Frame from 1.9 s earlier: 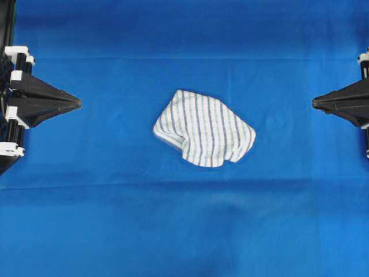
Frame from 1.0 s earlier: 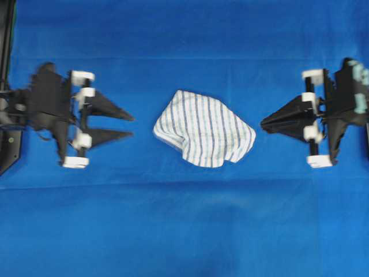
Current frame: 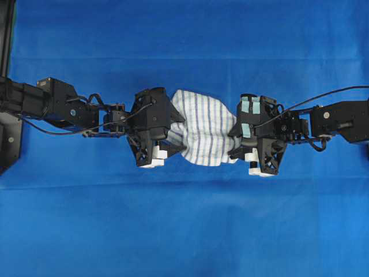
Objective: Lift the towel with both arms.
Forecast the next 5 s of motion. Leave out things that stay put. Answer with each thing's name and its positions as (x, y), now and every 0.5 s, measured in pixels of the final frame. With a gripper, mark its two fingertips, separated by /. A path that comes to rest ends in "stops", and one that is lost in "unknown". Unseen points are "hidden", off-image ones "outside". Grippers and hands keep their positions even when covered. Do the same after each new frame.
white towel with blue stripes: (205, 128) (201, 127) (195, 115) (191, 89) (187, 63) (182, 105) (180, 119) stops
robot's left gripper: (187, 119)/(188, 150) (183, 132)/(183, 134) (171, 111)/(171, 115) (151, 68)/(152, 72) (145, 54)/(146, 58) (146, 26)/(147, 86) (156, 65)/(155, 118) (185, 101)/(184, 144) (197, 118)/(196, 156) (197, 128)/(197, 153) (196, 137)/(196, 141)
robot's right gripper: (229, 160)/(230, 129) (230, 148)/(230, 135) (229, 117)/(229, 101) (234, 72)/(235, 52) (239, 55)/(241, 33) (237, 74)/(243, 13) (232, 95)/(236, 45) (234, 123)/(238, 83) (231, 136)/(234, 102) (227, 135)/(232, 105) (228, 124)/(230, 113)

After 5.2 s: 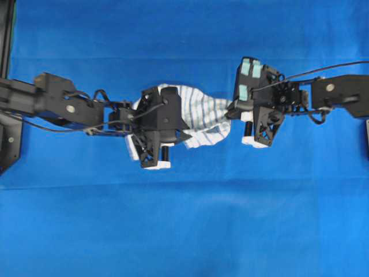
white towel with blue stripes: (178, 119) (186, 96) (182, 67) (176, 42) (185, 75) (194, 103) (194, 103) (193, 103) (191, 102) (190, 102) (194, 91)
robot's left gripper: (195, 134)/(195, 138) (185, 102)/(186, 107) (171, 61)/(171, 68) (159, 41)/(159, 49) (155, 14)/(157, 76) (158, 43)/(158, 100) (191, 87)/(190, 133) (203, 115)/(202, 154) (200, 125)/(200, 153) (197, 136)/(197, 138) (193, 122)/(193, 125)
robot's right gripper: (226, 119)/(228, 107) (230, 86)/(233, 72) (244, 43)/(247, 25) (252, 23)/(256, 2) (237, 52)/outside (238, 72)/(246, 20) (236, 109)/(241, 68) (228, 121)/(232, 87) (228, 122)/(232, 91) (227, 111)/(229, 100) (224, 88)/(227, 76)

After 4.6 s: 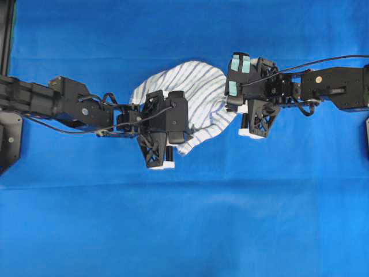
white towel with blue stripes: (189, 102) (195, 88) (194, 69) (185, 50) (187, 58) (196, 87) (204, 109) stops
robot's left gripper: (196, 135)/(196, 138) (191, 116)/(191, 119) (174, 82)/(174, 86) (150, 54)/(150, 59) (147, 52)/(147, 60) (146, 22)/(146, 87) (166, 45)/(166, 102) (185, 76)/(186, 121) (191, 97)/(192, 135) (192, 104)/(194, 139) (193, 118)/(194, 121)
robot's right gripper: (226, 110)/(228, 99) (225, 80)/(228, 67) (222, 37)/(226, 22) (219, 5)/outside (217, 9)/outside (211, 35)/outside (219, 61)/(228, 8) (229, 106)/(236, 64) (226, 130)/(233, 96) (222, 139)/(228, 108) (224, 127)/(226, 117)

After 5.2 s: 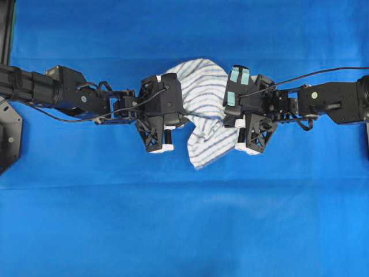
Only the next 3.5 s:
white towel with blue stripes: (202, 109) (195, 97) (187, 85) (179, 66) (188, 97) (198, 129) stops
robot's left gripper: (193, 118)/(193, 121) (186, 106)/(186, 110) (156, 74)/(156, 79) (138, 41)/(137, 48) (140, 32)/(140, 59) (135, 12)/(134, 80) (149, 51)/(148, 106) (158, 80)/(158, 125)
robot's right gripper: (224, 127)/(226, 117) (220, 97)/(223, 85) (224, 53)/(227, 37) (225, 12)/outside (226, 25)/(229, 3) (223, 50)/outside (222, 92)/(228, 43) (228, 115)/(231, 73)

